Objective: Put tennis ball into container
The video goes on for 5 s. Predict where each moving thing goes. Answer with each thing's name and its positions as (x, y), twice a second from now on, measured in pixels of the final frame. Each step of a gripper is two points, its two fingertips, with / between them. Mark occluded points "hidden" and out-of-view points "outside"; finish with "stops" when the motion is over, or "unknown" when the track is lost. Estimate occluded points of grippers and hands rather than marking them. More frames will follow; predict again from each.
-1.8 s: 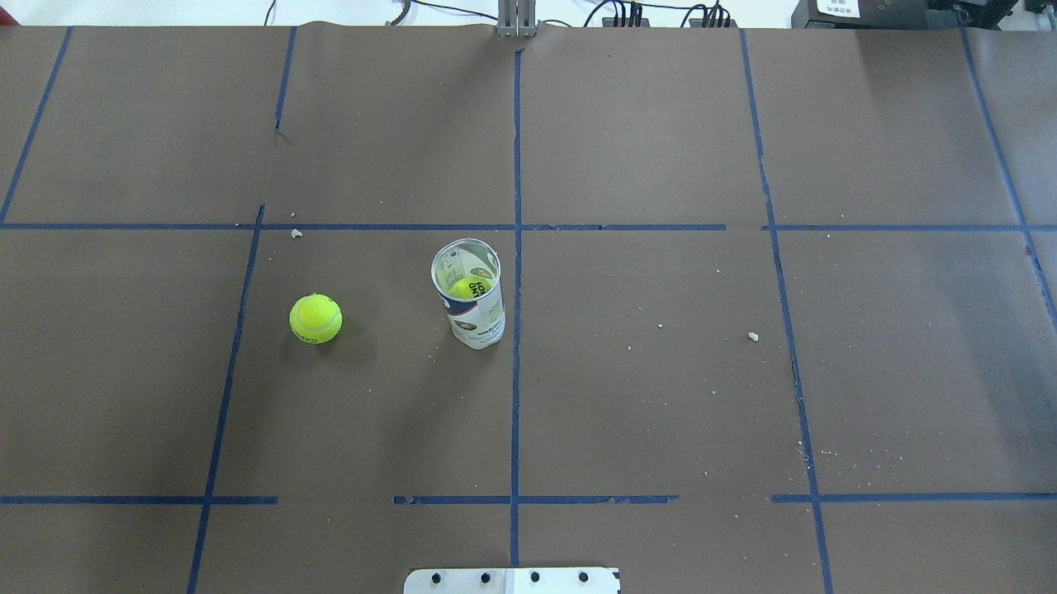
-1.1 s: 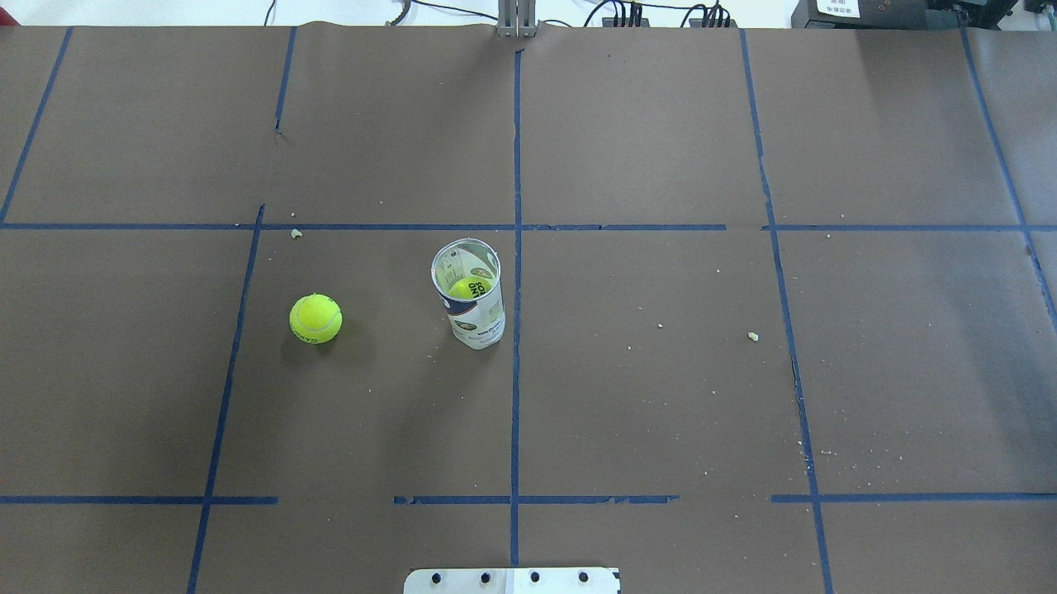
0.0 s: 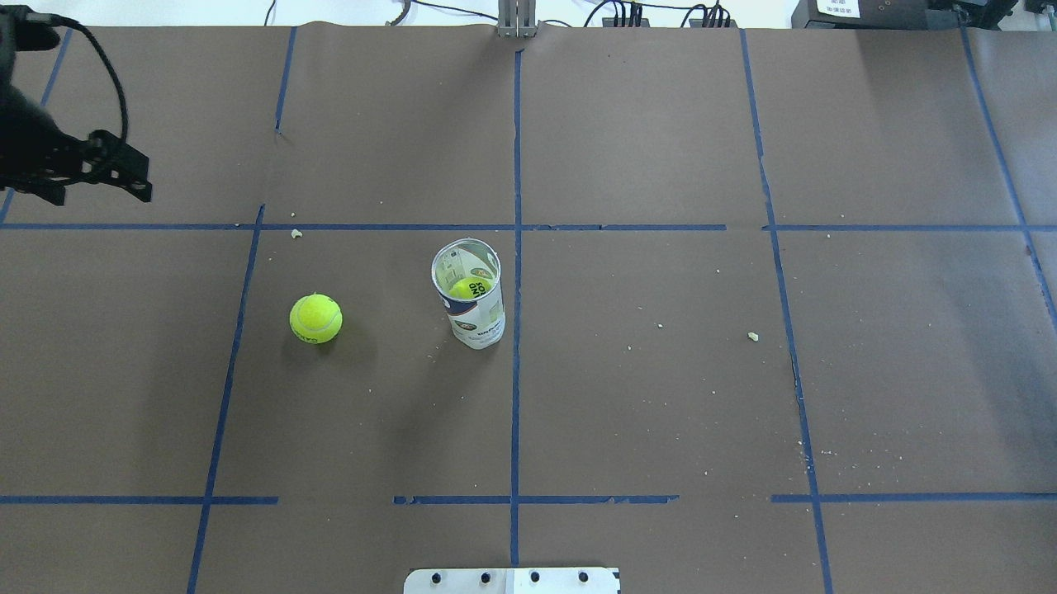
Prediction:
yellow tennis ball: (315, 318) (315, 318) (315, 318) (315, 318) (315, 318) (317, 318) (303, 306) (300, 287) (362, 263) (424, 240) (453, 233)
robot's left gripper: (63, 196)/(144, 194) (215, 238)/(287, 234) (271, 270)/(336, 264) (281, 301)/(343, 297) (282, 321)/(344, 318) (287, 324)/(345, 321) (292, 316)/(332, 314) (244, 273)/(293, 271) (316, 256)/(371, 247) (409, 249)/(462, 239) (431, 243)/(480, 234)

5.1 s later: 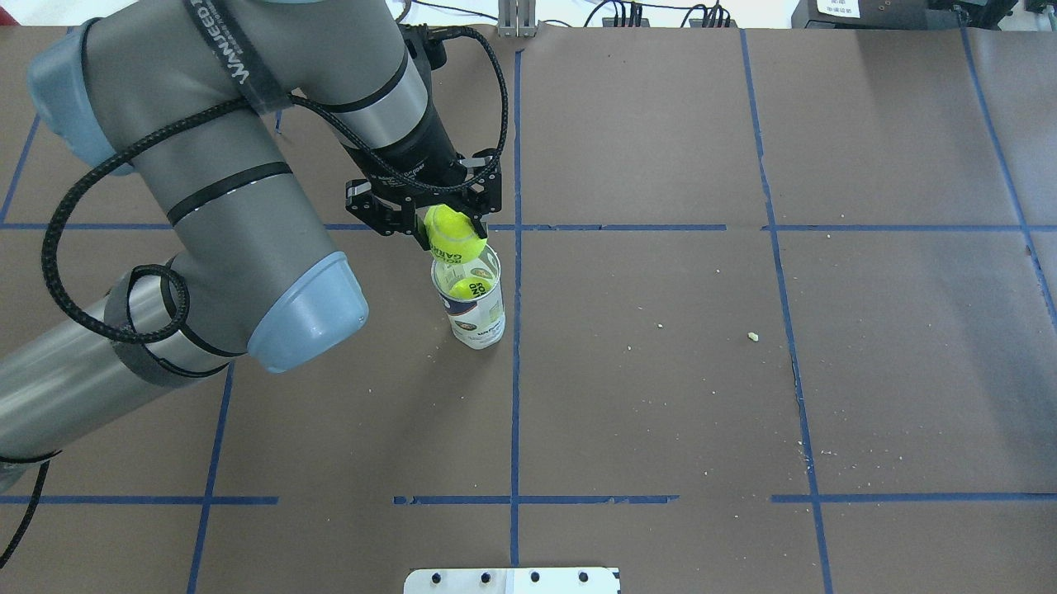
yellow tennis ball: (456, 233) (459, 252) (463, 266) (467, 277) stops
robot's left gripper: (431, 245)/(480, 236) (434, 263)/(483, 254) (415, 269)/(494, 256) (378, 243)/(462, 226) (186, 156)/(269, 148) outside outside outside outside outside outside

